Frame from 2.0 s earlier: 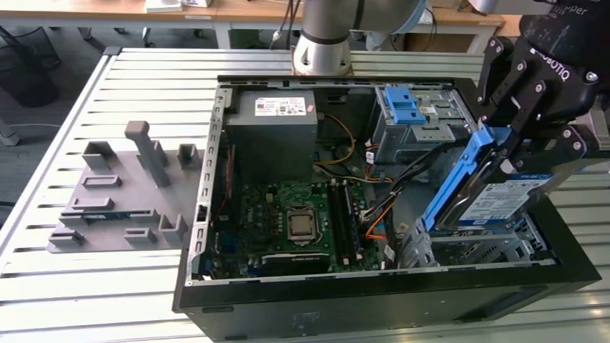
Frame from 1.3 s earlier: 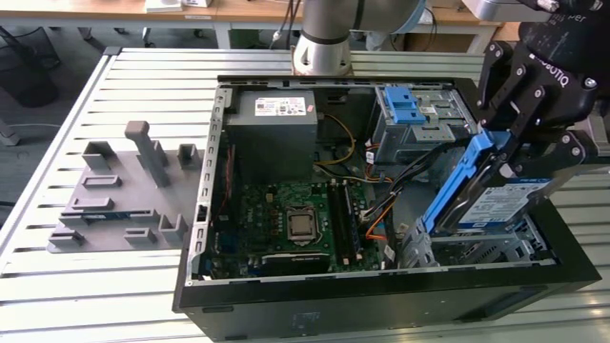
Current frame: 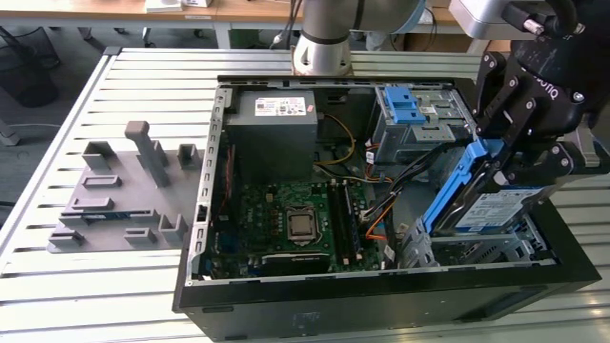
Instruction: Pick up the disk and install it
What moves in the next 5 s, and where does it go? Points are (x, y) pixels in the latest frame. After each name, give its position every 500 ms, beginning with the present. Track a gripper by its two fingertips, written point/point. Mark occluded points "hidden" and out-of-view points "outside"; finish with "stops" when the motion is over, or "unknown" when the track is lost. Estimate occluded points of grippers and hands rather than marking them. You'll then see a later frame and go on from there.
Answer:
hard disk in blue caddy: (495, 191) (493, 193) (492, 194) (491, 196) (489, 198) (487, 200) (486, 201) (485, 203) (483, 205) stops
gripper: (475, 164)/(487, 186) (473, 167)/(484, 189) (472, 169)/(483, 191) (470, 171)/(481, 193) (469, 173)/(479, 195) (468, 175)/(478, 197) (466, 177)/(476, 199) (465, 179)/(475, 201) (464, 181)/(473, 202) stops

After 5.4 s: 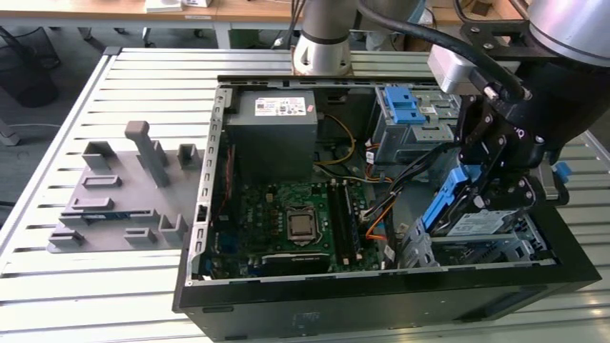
hard disk in blue caddy: (479, 210) (478, 211) (477, 213) (476, 214) (474, 216) (473, 218) (472, 219) (470, 221) (469, 222) stops
gripper: (460, 186)/(470, 207) (459, 187)/(468, 209) (458, 189)/(467, 210) (456, 191)/(465, 212) (455, 193)/(464, 214) (454, 195)/(463, 216) (453, 197)/(461, 218) (452, 199)/(460, 219) (450, 200)/(459, 221) stops

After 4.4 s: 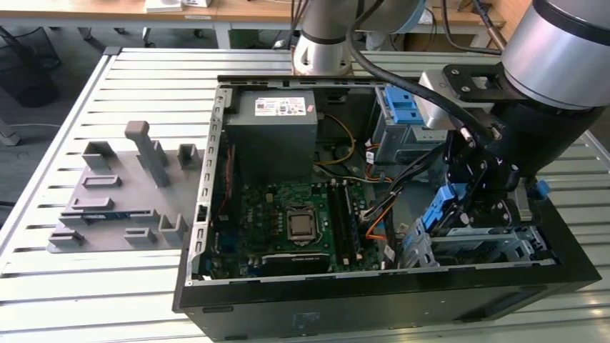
hard disk in blue caddy: (468, 224) (467, 225) (466, 227) (464, 228) (463, 230) (462, 231) (461, 233) (456, 239) (449, 249) stops
gripper: (450, 201)/(458, 222) (449, 203)/(457, 223) (448, 204)/(456, 225) (447, 206)/(455, 226) (446, 207)/(454, 227) (445, 209)/(453, 229) (444, 210)/(452, 230) (444, 210)/(452, 230) (443, 207)/(453, 233) (443, 205)/(454, 234) (445, 212)/(451, 227)

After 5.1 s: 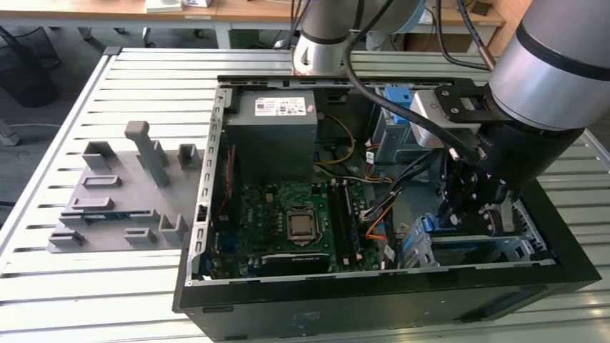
gripper: (446, 215)/(450, 225) (448, 220)/(448, 220) (448, 220)/(448, 220) (448, 220)/(448, 220) (448, 220)/(448, 220) (453, 219)/(453, 220) (456, 219)/(456, 220) (458, 217)/(458, 217) (458, 216)/(458, 217) (462, 216)/(462, 216) (471, 215)/(472, 216)

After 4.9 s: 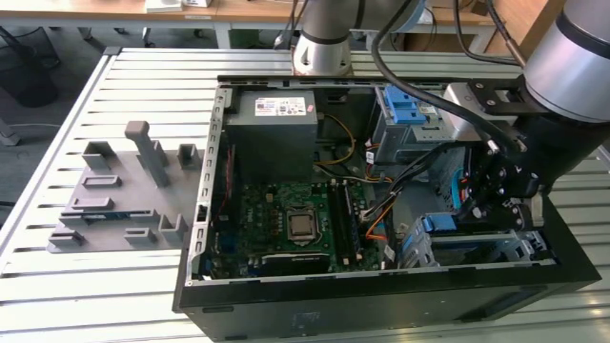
gripper: (469, 215)/(469, 216) (479, 215)/(479, 215) (481, 214)/(482, 214) (484, 211)/(485, 211) (487, 208)/(487, 209) (494, 208)/(494, 208) (501, 207)/(501, 207) (501, 205)/(501, 206) (501, 201)/(501, 202) (503, 196)/(504, 196) (505, 191)/(505, 191)

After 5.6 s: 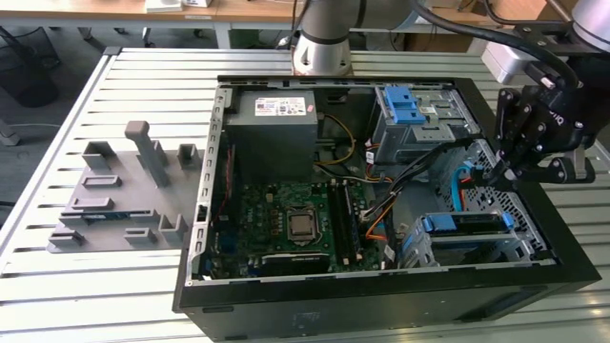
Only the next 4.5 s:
gripper: (499, 180)/(499, 181) (495, 174)/(495, 174) (497, 172)/(497, 172) (497, 172)/(498, 173) (492, 163)/(499, 176) (488, 165)/(495, 178) (486, 168)/(492, 181) (484, 169)/(490, 181) (484, 174)/(492, 186) (487, 180)/(489, 184)

